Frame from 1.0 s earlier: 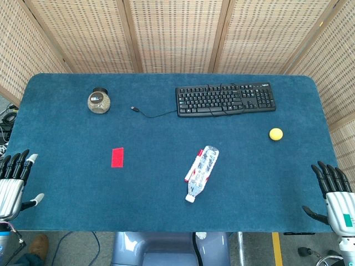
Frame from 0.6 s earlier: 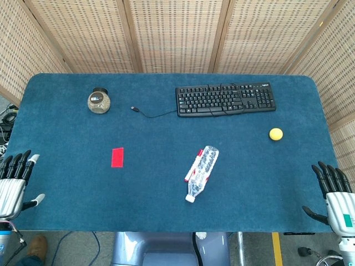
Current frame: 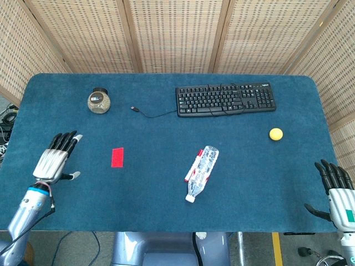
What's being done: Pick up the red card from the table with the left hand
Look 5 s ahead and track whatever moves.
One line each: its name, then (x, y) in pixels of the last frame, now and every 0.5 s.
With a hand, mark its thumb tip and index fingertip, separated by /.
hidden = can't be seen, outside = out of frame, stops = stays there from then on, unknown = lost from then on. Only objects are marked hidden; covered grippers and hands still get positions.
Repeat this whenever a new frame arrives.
left hand: (79, 173)/(82, 135) (105, 166)/(111, 139) (108, 170)/(112, 150) (115, 169)/(119, 149) (119, 168)/(122, 149) (120, 161)/(120, 144) (114, 157)/(116, 139) (113, 168)/(116, 151) (115, 169)/(117, 154) (117, 168)/(119, 154) (118, 167)/(119, 153)

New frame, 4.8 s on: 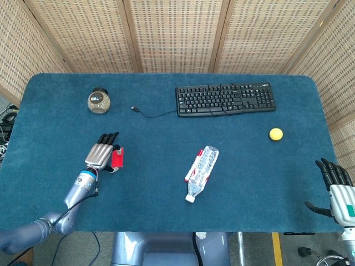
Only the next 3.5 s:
red card: (118, 157) (118, 156) (118, 155) (118, 154) (118, 154) (117, 153) (115, 139) (124, 136)
left hand: (118, 168)/(119, 154) (119, 165)/(120, 152) (118, 162)/(119, 152) (118, 160)/(118, 154) (118, 158)/(117, 156) (117, 158)/(117, 156) (111, 141)/(111, 138) (116, 137)/(117, 134)

